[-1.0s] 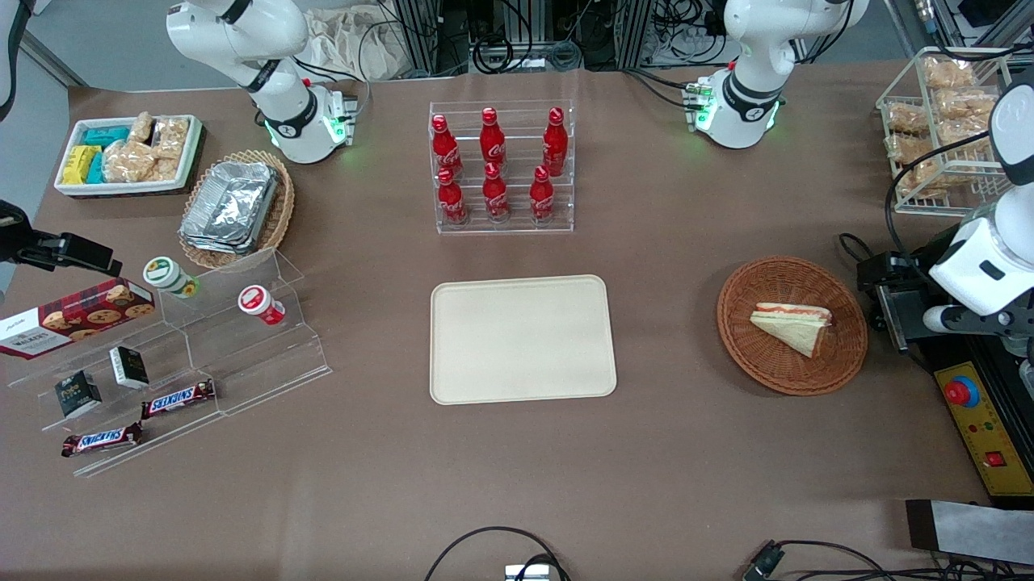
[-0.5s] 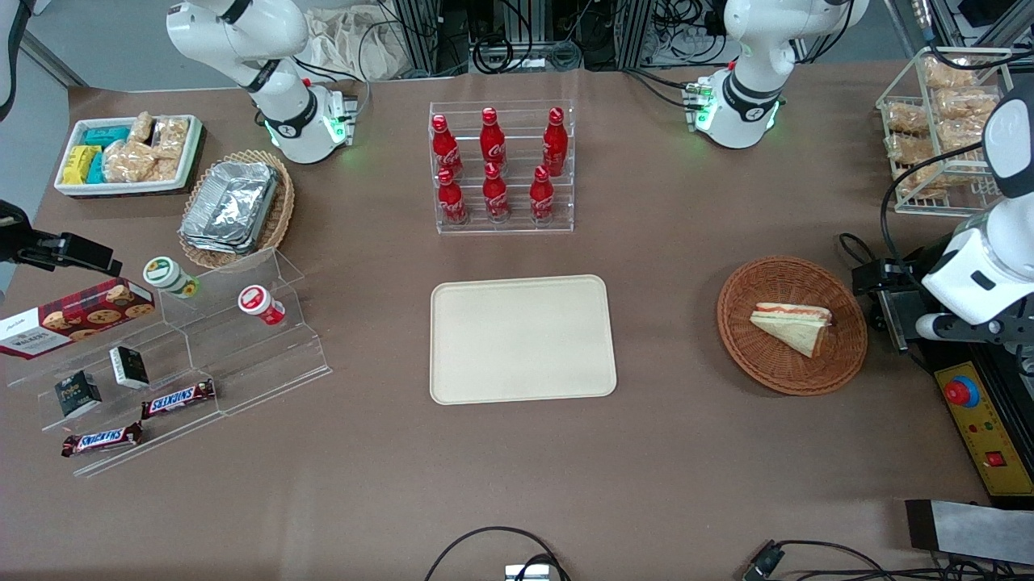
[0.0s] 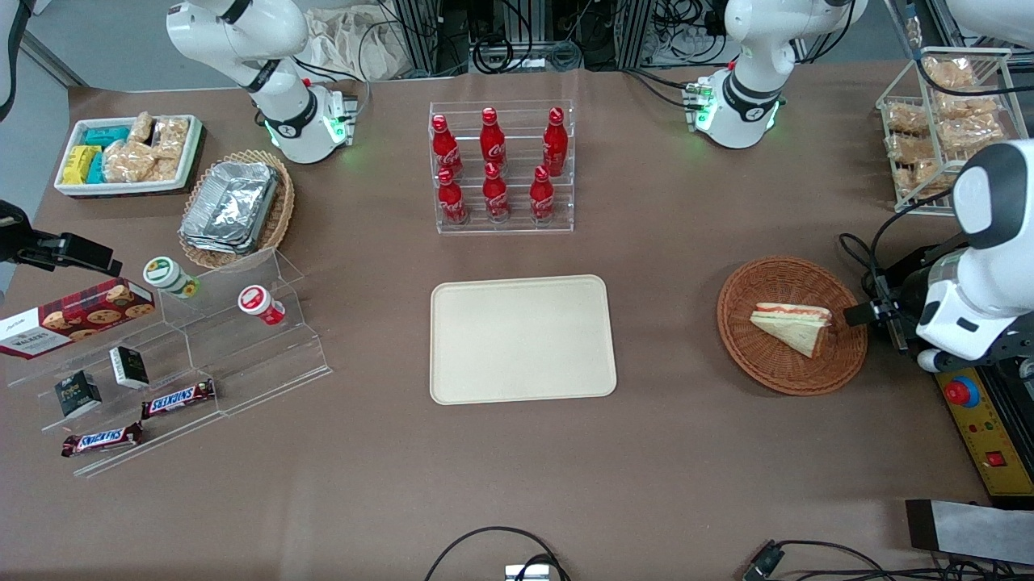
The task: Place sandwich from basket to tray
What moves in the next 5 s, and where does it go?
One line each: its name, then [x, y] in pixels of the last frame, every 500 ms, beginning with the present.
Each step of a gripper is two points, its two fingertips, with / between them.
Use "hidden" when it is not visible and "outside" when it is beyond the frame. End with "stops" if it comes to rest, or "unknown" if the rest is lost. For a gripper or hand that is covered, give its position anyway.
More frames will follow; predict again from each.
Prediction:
triangular sandwich: [792, 326] [792, 326] [796, 324] [801, 322] [776, 319] [694, 314] [614, 315] [595, 320] stops
gripper: [848, 319]/[900, 304] [818, 336]/[855, 312] [795, 337]/[828, 312] [798, 336]/[815, 323] [827, 327]/[837, 320] [727, 312]/[739, 309] [606, 316]/[617, 316] [588, 309]/[598, 310] [577, 328]/[619, 327] [639, 323]/[693, 314] [794, 276]/[856, 274]

